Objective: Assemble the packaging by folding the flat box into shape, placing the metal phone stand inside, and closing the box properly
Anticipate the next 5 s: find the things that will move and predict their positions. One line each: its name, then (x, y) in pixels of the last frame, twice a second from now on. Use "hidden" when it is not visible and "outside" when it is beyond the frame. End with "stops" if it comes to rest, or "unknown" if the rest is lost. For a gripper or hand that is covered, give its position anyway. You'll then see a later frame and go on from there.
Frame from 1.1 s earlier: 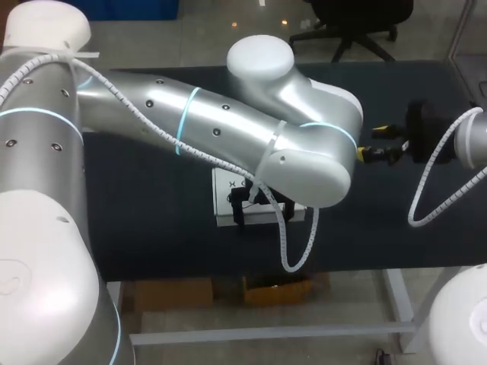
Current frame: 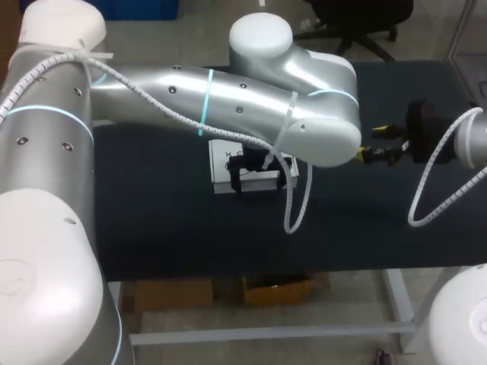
white cardboard box: (253, 164) (248, 144) (243, 125) (243, 113) (243, 103) stops
robot's left gripper: (258, 184) (250, 159) (248, 139) (249, 121) (247, 116) (247, 121) (234, 114) (225, 121) (222, 114) (221, 109) (221, 109)

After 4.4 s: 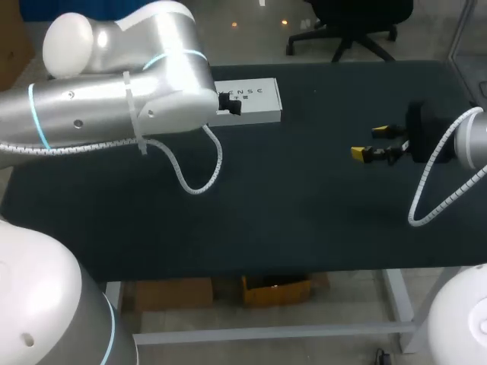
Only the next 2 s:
robot's left gripper: (221, 108) (221, 109) (220, 88) (211, 82) (206, 90)

